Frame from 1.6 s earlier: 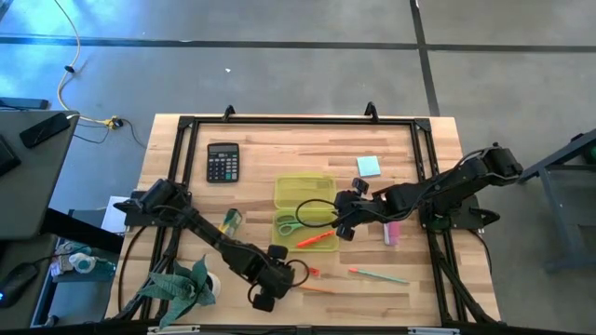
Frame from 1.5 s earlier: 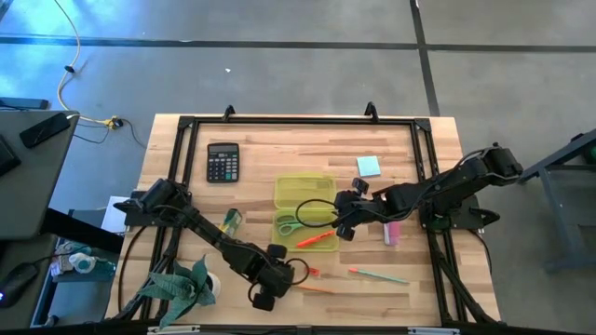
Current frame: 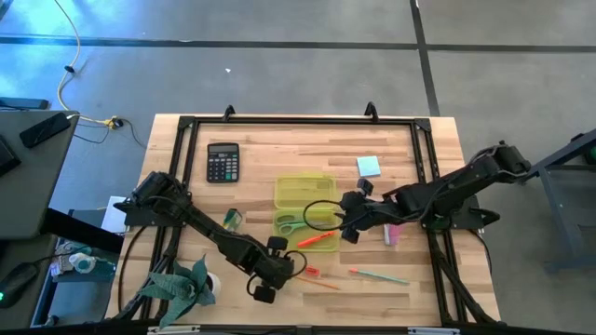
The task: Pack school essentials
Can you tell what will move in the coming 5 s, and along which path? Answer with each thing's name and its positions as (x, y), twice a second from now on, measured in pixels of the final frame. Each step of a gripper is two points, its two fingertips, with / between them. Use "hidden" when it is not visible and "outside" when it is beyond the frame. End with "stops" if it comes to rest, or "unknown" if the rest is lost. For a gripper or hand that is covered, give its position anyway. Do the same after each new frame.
orange pencil: (311, 281) (305, 239) (303, 227) stops
robot's left gripper: (284, 274)/(284, 275) (288, 250)/(288, 252) (281, 228)/(281, 230) (280, 226)/(281, 227) (279, 230)/(280, 232) (280, 228)/(281, 233) (277, 236)/(278, 241) (280, 244)/(280, 249) (265, 234)/(266, 239) (268, 232)/(269, 237) (272, 233)/(272, 238)
robot's right gripper: (335, 213)/(338, 204) (343, 206)/(346, 197) (349, 206)/(353, 197) (351, 205)/(354, 197) (353, 207)/(357, 199) (356, 214)/(359, 206) (364, 231)/(367, 223) (365, 252)/(368, 243) (358, 272)/(359, 263) (354, 274)/(355, 265) (356, 271)/(357, 267)

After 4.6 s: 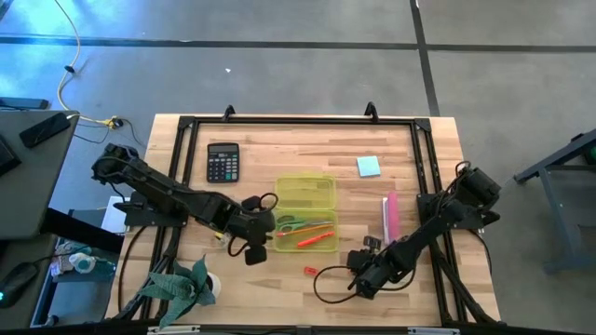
teal pencil with orange cap: (378, 275) (378, 275) hidden hidden (335, 244) (323, 239) (311, 234) stops
robot's left gripper: (271, 233)/(271, 238) (272, 233)/(272, 238) (271, 233)/(272, 238) (271, 233)/(272, 238) (271, 233)/(271, 239) (262, 219)/(263, 224) stops
robot's right gripper: (355, 274)/(356, 265) (356, 270)/(356, 268) (354, 272)/(354, 270) (339, 266)/(339, 264) (315, 250)/(315, 248) (300, 250)/(300, 248) (293, 236)/(293, 235) (296, 231)/(295, 229) (297, 231)/(296, 221) (307, 236)/(306, 226) (314, 260)/(313, 249)

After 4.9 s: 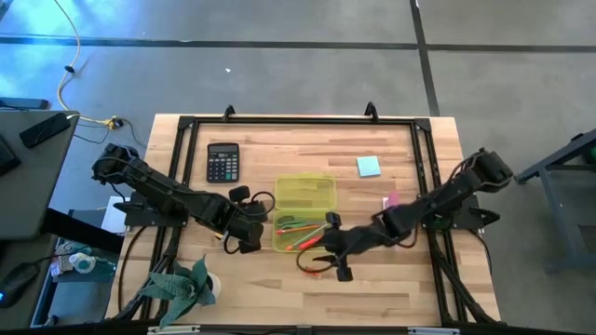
robot's right gripper: (313, 259)/(312, 248) (319, 270)/(318, 260) (323, 281)/(322, 270) (315, 283)/(314, 269) (314, 278)/(314, 264) (315, 277)/(316, 263) (317, 274)/(317, 270) (318, 274)/(318, 271) (319, 278)/(319, 274) (319, 242)/(319, 238) (326, 228)/(326, 225)

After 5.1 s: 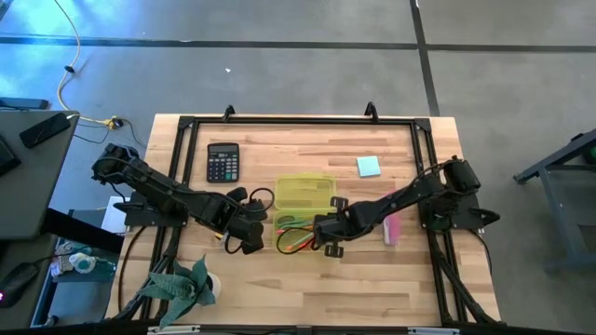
robot's left gripper: (258, 217)/(260, 223) (258, 217)/(260, 223) (258, 217)/(260, 223) (258, 217)/(259, 223) (258, 217)/(259, 223) (257, 219)/(259, 224) (258, 218)/(259, 223) (273, 223)/(274, 229) (292, 228)/(294, 233) stops
robot's right gripper: (326, 229)/(327, 226) (326, 230)/(326, 226) (326, 233)/(328, 223) (330, 226)/(332, 218) (349, 181)/(354, 173) (366, 157)/(378, 147) (371, 155)/(387, 149) (375, 162)/(391, 158) (371, 160)/(386, 156) (371, 157)/(385, 150) (364, 157)/(383, 148)

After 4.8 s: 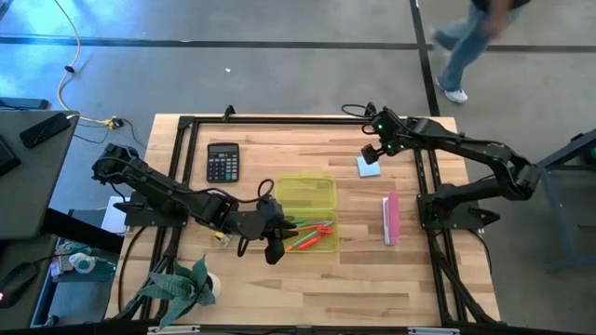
light blue sticky note pad: (369, 166) (369, 166) (369, 166) (369, 166) (369, 166) (369, 166) (367, 166) (358, 172) (337, 202) (322, 228) (318, 236)
robot's right gripper: (367, 154)/(385, 146) (362, 163)/(381, 155) (360, 167)/(380, 162) (358, 169)/(377, 165) (359, 169)/(379, 164) (361, 170)/(380, 165) (361, 171)/(378, 165) (350, 177)/(365, 167) (327, 216)/(333, 199) (322, 240)/(324, 220) (320, 248)/(319, 226)

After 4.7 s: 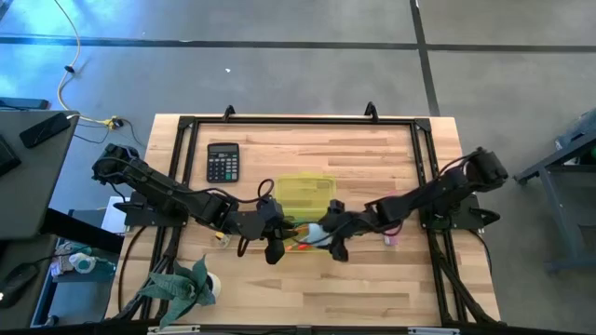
robot's left gripper: (297, 228)/(298, 233) (296, 228)/(298, 233) (296, 228)/(298, 233) (296, 228)/(298, 233) (296, 228)/(298, 233) (296, 228)/(298, 233) (298, 228)/(299, 233) (298, 227)/(299, 232) (297, 227)/(298, 234) (288, 210)/(294, 222) (283, 215)/(289, 227)
robot's right gripper: (317, 247)/(317, 225) (320, 248)/(319, 226) (321, 245)/(320, 223) (322, 248)/(320, 224) (323, 239)/(323, 215) (330, 224)/(332, 198) (341, 213)/(344, 188) stops

